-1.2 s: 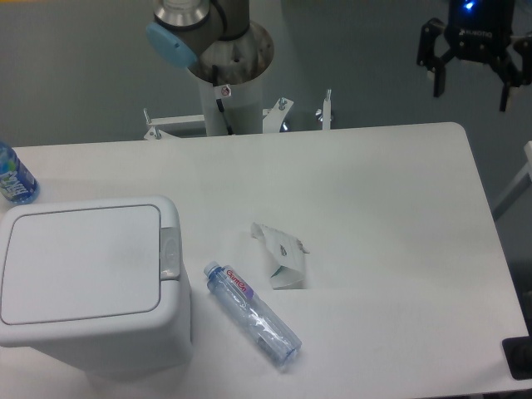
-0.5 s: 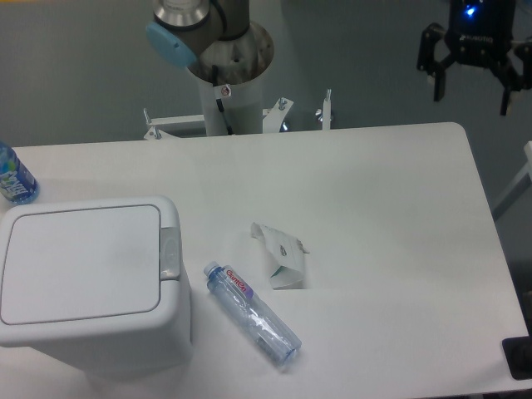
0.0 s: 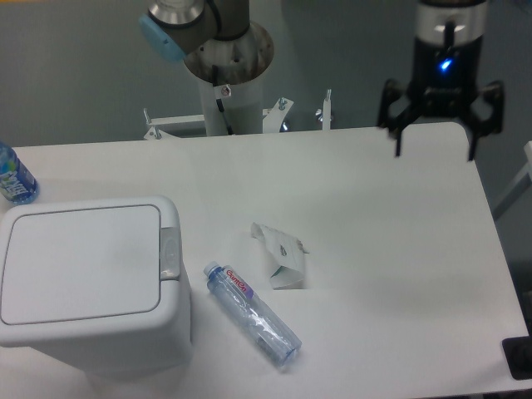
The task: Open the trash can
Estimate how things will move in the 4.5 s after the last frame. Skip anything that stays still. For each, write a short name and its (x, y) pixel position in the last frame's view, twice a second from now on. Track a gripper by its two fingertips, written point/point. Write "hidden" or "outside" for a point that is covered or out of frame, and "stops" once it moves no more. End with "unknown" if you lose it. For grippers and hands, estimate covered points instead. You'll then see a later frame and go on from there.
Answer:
white trash can lid: (81, 264) (81, 264) (81, 264) (81, 264) (81, 264) (81, 264) (58, 258) (9, 246) (7, 250) (7, 251)
gripper: (467, 165)/(399, 160) (363, 225)/(300, 223) (292, 252)/(228, 247) (258, 264)/(193, 257) (244, 270)/(180, 263) (234, 273)/(170, 264) (234, 276)/(170, 267) (236, 280)/(172, 272) (262, 275)/(191, 268) (373, 240)/(302, 245)

